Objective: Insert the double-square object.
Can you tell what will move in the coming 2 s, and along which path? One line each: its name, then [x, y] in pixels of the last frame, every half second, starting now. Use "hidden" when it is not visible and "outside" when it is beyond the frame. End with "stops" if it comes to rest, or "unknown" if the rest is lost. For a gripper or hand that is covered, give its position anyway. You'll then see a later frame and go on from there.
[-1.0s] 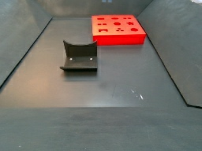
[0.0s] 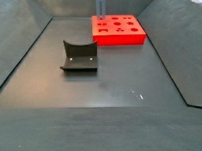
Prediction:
blue-gray double-square peg: [101, 8] [99, 9] [100, 10] [101, 11] [103, 13]

